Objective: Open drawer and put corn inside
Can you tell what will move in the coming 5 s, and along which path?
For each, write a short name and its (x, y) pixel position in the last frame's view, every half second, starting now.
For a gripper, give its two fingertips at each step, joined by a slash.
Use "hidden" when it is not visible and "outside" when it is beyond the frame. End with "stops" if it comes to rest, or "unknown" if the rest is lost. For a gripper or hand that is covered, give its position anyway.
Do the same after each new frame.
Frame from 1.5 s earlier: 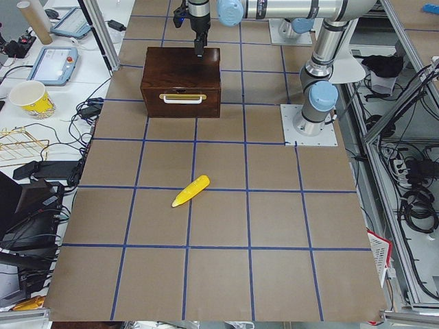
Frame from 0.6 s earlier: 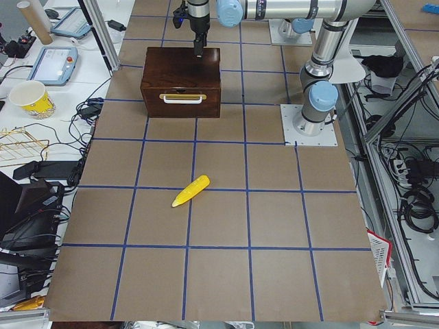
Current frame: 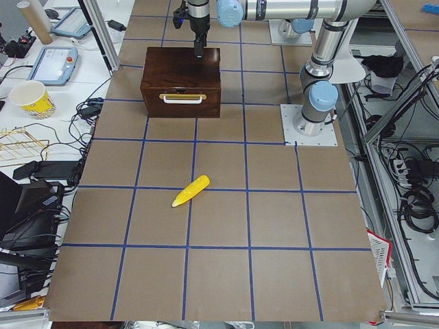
robot's left gripper: (201, 61)/(204, 48) (201, 61)/(204, 47) (197, 67)/(200, 52) (192, 85)/(192, 69) (185, 104)/(186, 88) (179, 113)/(183, 96) (178, 118)/(180, 99) (181, 120)/(183, 101) stops

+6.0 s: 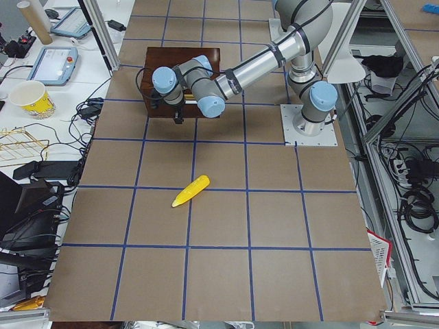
wooden drawer with white handle: (182, 93) (182, 95) (182, 96) (181, 96) (181, 97) (181, 98) (181, 99) (181, 100) (181, 103) (180, 105) (180, 108)
robot's left gripper: (181, 121)/(182, 103) (178, 123)/(180, 105) (176, 124)/(178, 106) (175, 125)/(178, 107) (174, 126)/(178, 108) (172, 126)/(177, 108) (171, 128)/(176, 110) (171, 131)/(176, 113) (172, 136)/(177, 118) (170, 137)/(176, 119) (169, 140)/(175, 122)

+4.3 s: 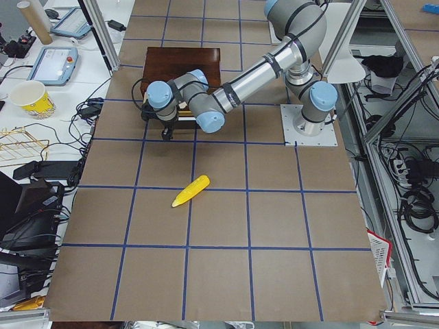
wooden drawer with white handle: (180, 104) (180, 107) (180, 110) (180, 112) stops
robot's left gripper: (171, 137)/(177, 119) (169, 137)/(175, 119) (169, 144)/(175, 125) (168, 145)/(174, 127) (167, 150)/(174, 131) (172, 152)/(178, 132) (180, 164)/(180, 143) (187, 173)/(181, 152) (190, 189)/(184, 171) (191, 194)/(184, 176) (193, 196)/(185, 178)

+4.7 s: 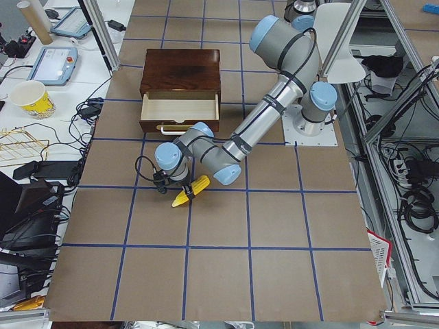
yellow corn cob: (191, 191) (190, 189) (189, 187) (188, 185) (176, 154) (172, 134) (174, 122) (176, 110) (177, 107) (176, 110) (175, 114)
robot's left gripper: (192, 195)/(184, 177) (194, 197)/(187, 180) (194, 194)/(191, 186) (191, 189)/(188, 182) (178, 164)/(178, 157) (171, 117)/(172, 113) (174, 101)/(176, 97) (178, 105)/(180, 101) (178, 110)/(180, 106) (177, 113)/(180, 105) (172, 108)/(177, 93)

